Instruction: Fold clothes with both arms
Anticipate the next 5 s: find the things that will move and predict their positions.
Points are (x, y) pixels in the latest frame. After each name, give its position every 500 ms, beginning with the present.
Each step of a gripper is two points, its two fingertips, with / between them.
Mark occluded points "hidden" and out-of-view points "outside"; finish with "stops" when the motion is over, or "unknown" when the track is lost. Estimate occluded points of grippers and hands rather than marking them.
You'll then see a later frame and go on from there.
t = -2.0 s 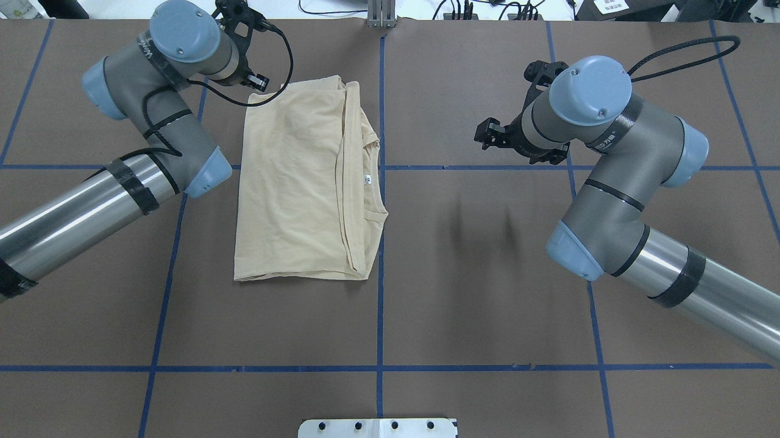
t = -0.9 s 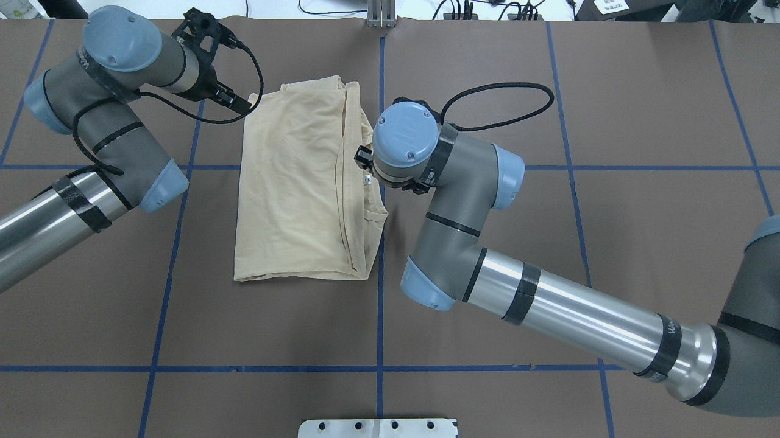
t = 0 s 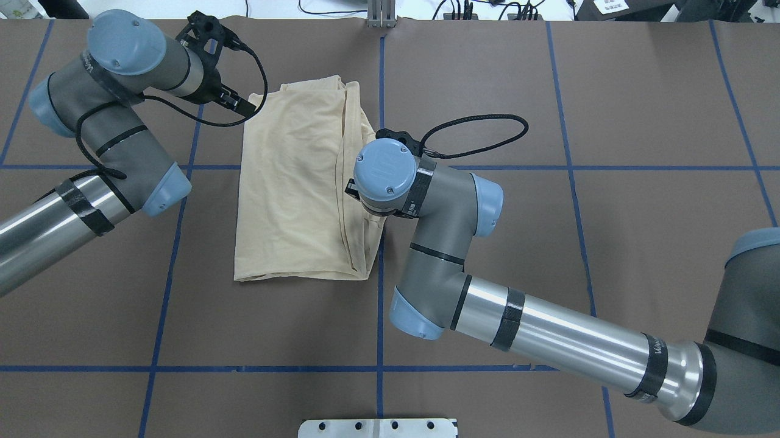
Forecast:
cream folded shirt: (308, 184) (308, 184) (308, 184) (308, 184) (308, 184) (319, 191) (349, 209) (372, 225) stops
robot's left gripper: (213, 88)/(249, 110) (215, 89)/(251, 112) (214, 90)/(250, 112) (214, 91)/(250, 113) (213, 91)/(249, 113) (213, 92)/(249, 115) (215, 95)/(251, 118) (222, 102)/(258, 123) stops
robot's right gripper: (376, 204)/(385, 208) (379, 206)/(389, 209) (381, 208)/(391, 213) (380, 212)/(392, 216) (376, 219)/(387, 224) (380, 220)/(381, 221) (432, 234)/(433, 235) (448, 268)/(449, 268) (441, 254)/(464, 261) (410, 214)/(453, 225) (392, 212)/(435, 220)

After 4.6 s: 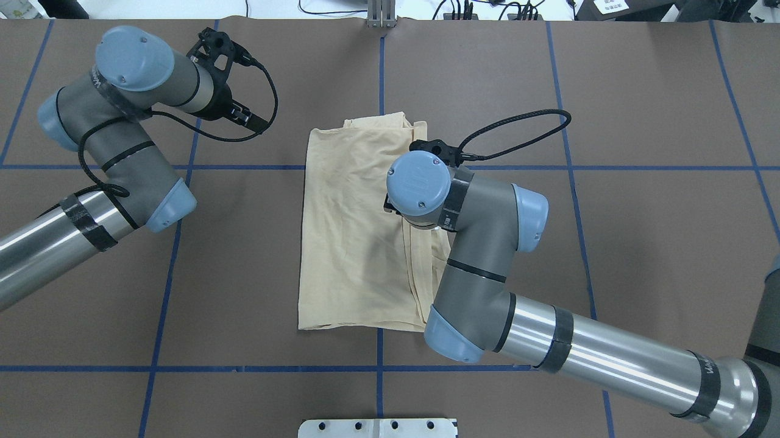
robot's left gripper: (226, 104)/(262, 126) (226, 105)/(261, 126) (226, 105)/(261, 127) (226, 105)/(261, 127) (226, 105)/(262, 126) (235, 113)/(272, 130) (268, 188)/(309, 192) (282, 288)/(325, 289) (288, 317)/(327, 319) (306, 317)/(325, 318) (303, 318)/(321, 318)
robot's right gripper: (406, 212)/(450, 222) (390, 214)/(432, 222) (400, 225)/(442, 229) (426, 231)/(469, 227) (498, 236)/(544, 225) (483, 213)/(530, 211) (479, 208)/(521, 217) (484, 209)/(526, 220) stops

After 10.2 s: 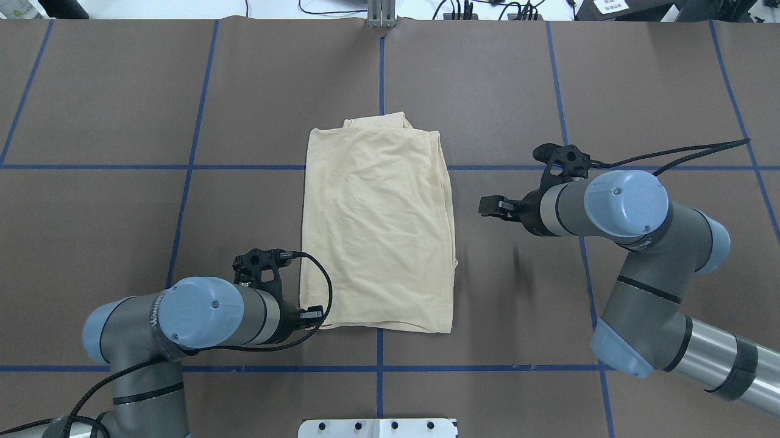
cream folded shirt: (378, 227) (378, 227) (378, 227) (378, 227) (378, 227) (378, 227) (378, 227) (378, 227) (379, 225) (381, 223) (387, 263)
robot's left gripper: (308, 321)/(309, 321) (311, 321)/(312, 321) (311, 321)/(312, 321) (312, 321)/(312, 321) (312, 321)/(313, 321) (312, 321)/(313, 321) (313, 321)/(314, 321) (313, 321)/(314, 321) (313, 321)/(314, 321) (321, 324)/(322, 324) (334, 348)/(335, 347)
robot's right gripper: (485, 211)/(526, 221) (480, 214)/(520, 232) (433, 246)/(470, 274) (412, 276)/(447, 304) (410, 296)/(439, 320) (411, 303)/(439, 326) (409, 299)/(436, 323) (411, 291)/(432, 312) (420, 296)/(422, 299) (420, 284)/(422, 286) (427, 323)/(430, 325)

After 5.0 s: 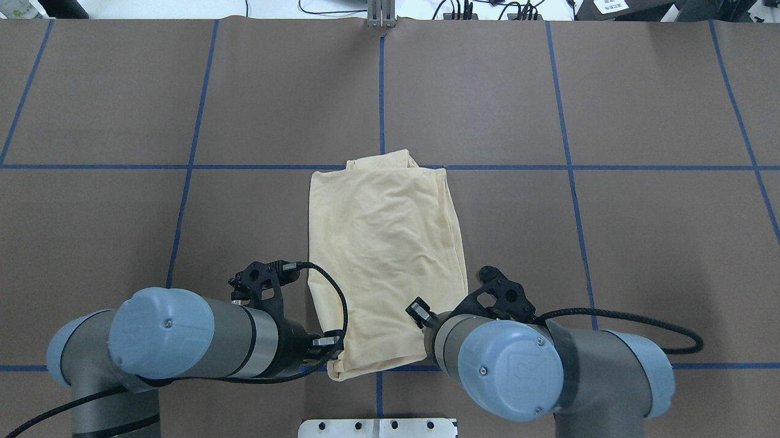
cream folded shirt: (388, 265) (391, 264) (391, 242) (392, 226) (394, 211) stops
robot's left gripper: (334, 350)/(335, 350) (328, 334)/(329, 334) (337, 232)/(338, 232) (321, 176)/(321, 175) (307, 164)/(311, 164) (288, 161)/(330, 160) (277, 156)/(322, 159) (228, 136)/(272, 149) (154, 111)/(195, 131) (3, 91)/(46, 114) outside
robot's right gripper: (428, 325)/(430, 328) (434, 309)/(437, 312) (424, 223)/(427, 226) (425, 180)/(427, 182) (429, 168)/(434, 171) (423, 145)/(457, 164) (457, 132)/(499, 151) (574, 119)/(622, 125) (752, 119)/outside outside outside

